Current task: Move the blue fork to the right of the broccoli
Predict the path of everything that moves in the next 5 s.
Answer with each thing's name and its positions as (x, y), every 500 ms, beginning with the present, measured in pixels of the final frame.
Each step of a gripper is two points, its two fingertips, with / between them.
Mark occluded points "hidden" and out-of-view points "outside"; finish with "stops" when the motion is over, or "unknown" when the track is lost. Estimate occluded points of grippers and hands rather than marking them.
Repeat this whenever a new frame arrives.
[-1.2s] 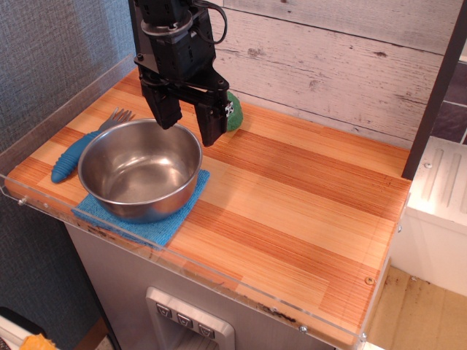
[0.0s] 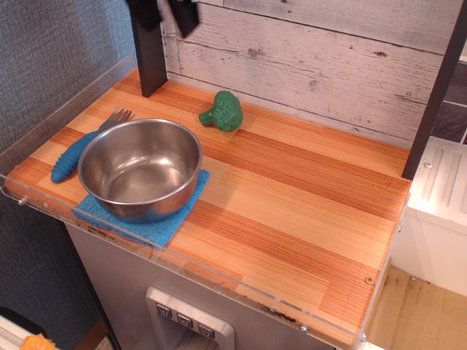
fork with blue handle: (88, 144) (88, 144) (88, 144) (88, 144) (88, 144) (88, 144) (82, 143) (79, 116) (97, 72) (176, 79) (273, 147)
black robot gripper: (150, 28)/(187, 36) (102, 62)/(138, 74) (79, 87)/(116, 100) (65, 108)/(101, 120) (62, 125)/(97, 135) (62, 142)/(96, 151) (68, 146)/(85, 151) (66, 120)/(84, 126) (84, 75)/(105, 83) (164, 82)/(190, 92) (261, 154)/(286, 163)

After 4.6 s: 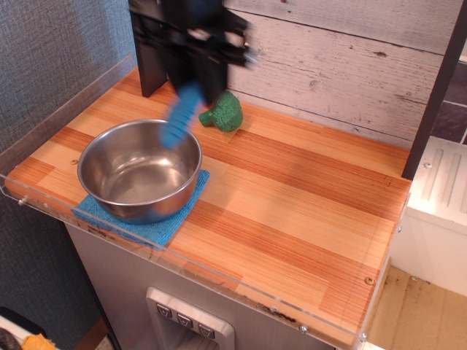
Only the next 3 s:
fork with blue handle: (196, 90) (292, 162) (310, 175) (308, 174) (304, 175) stops
black robot gripper: (185, 95)/(211, 104) (279, 168)/(305, 178) (298, 181)/(322, 191) (297, 178)/(320, 189) (267, 141)/(303, 153) (233, 99)/(281, 111) (220, 77)/(268, 91)

